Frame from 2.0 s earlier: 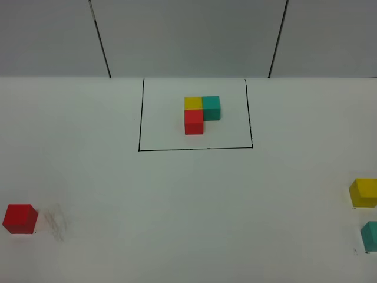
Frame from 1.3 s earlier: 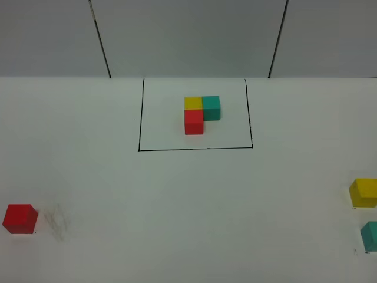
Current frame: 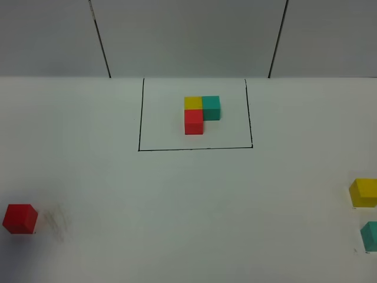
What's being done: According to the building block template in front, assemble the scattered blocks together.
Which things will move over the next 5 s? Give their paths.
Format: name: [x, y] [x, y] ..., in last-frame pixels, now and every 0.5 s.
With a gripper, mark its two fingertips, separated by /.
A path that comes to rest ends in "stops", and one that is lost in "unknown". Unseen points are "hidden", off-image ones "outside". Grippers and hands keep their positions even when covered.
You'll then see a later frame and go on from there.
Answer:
red cube: [20, 219] [20, 219] [20, 219] [20, 219] [24, 215] [34, 205] [61, 195] [180, 188] [190, 219] [193, 231] [193, 232]
left gripper: outside [4, 202]/[0, 206] [14, 206]/[0, 210] [27, 211]/[0, 215] [38, 212]/[6, 213] [45, 208]/[21, 200] [68, 205]/[54, 189] [177, 201]/[179, 180] [190, 230]/[190, 208] [194, 242]/[192, 220] [194, 244]/[191, 217]

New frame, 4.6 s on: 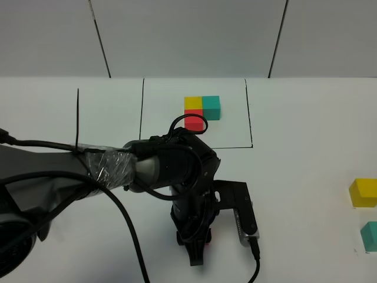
left gripper: [194, 243]/[193, 221] [194, 245]/[191, 215] [194, 246]/[189, 210] [194, 246]/[188, 206] outside outside outside outside outside outside outside

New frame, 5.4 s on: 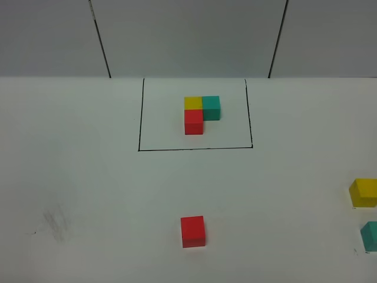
yellow cube: [365, 193] [365, 193] [365, 193] [365, 193] [365, 193] [365, 193] [365, 193] [365, 193] [365, 193] [357, 187] [350, 181]
right gripper: outside outside outside outside [356, 128]/[376, 128] [355, 158]/[376, 158] [349, 177]/[376, 178] [341, 189]/[376, 190] [338, 196]/[376, 198] [336, 191]/[368, 187] [335, 186]/[359, 177]

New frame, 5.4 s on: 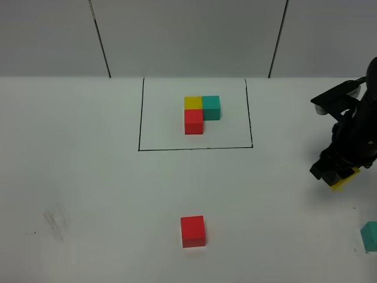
yellow cube: [343, 176] [297, 175] [250, 175] [204, 175] [198, 184] [194, 194] [192, 200] [191, 204] [192, 210] [192, 215] [192, 217]
right gripper: [333, 183]/[352, 169] [286, 182]/[307, 172] [238, 180]/[262, 175] [190, 179]/[217, 178] [185, 190]/[212, 188] [181, 200]/[207, 198] [179, 207]/[205, 205] [179, 209]/[205, 206] [179, 214]/[205, 211] [180, 219]/[206, 217] [179, 223]/[205, 220]

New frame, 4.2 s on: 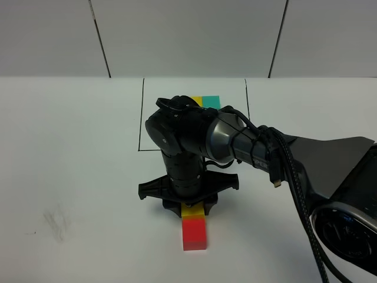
right gripper: [180, 217]/[206, 215] [180, 220]/[206, 218] [179, 224]/[205, 221] [178, 227]/[204, 224] [177, 228]/[203, 226] [175, 226]/[201, 223] [187, 192]/[228, 186] [208, 146]/[269, 135] [321, 76]/[376, 66] outside outside

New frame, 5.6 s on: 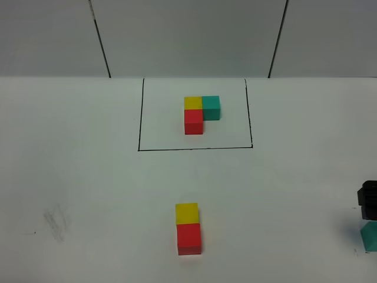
teal cube: [375, 236] [375, 236] [375, 236] [375, 236] [375, 232] [361, 220] [306, 204] [252, 195] [230, 201] [215, 207] [208, 210]
right gripper: [366, 219]/[376, 221] [357, 227]/[376, 229] [350, 237]/[376, 238] [353, 245]/[376, 241] [363, 241]/[376, 230] [354, 230]/[363, 214] [306, 215]/[311, 195] [255, 207]/[253, 186] [234, 213]/[231, 191] [220, 219]/[216, 197] [214, 222]/[209, 200]

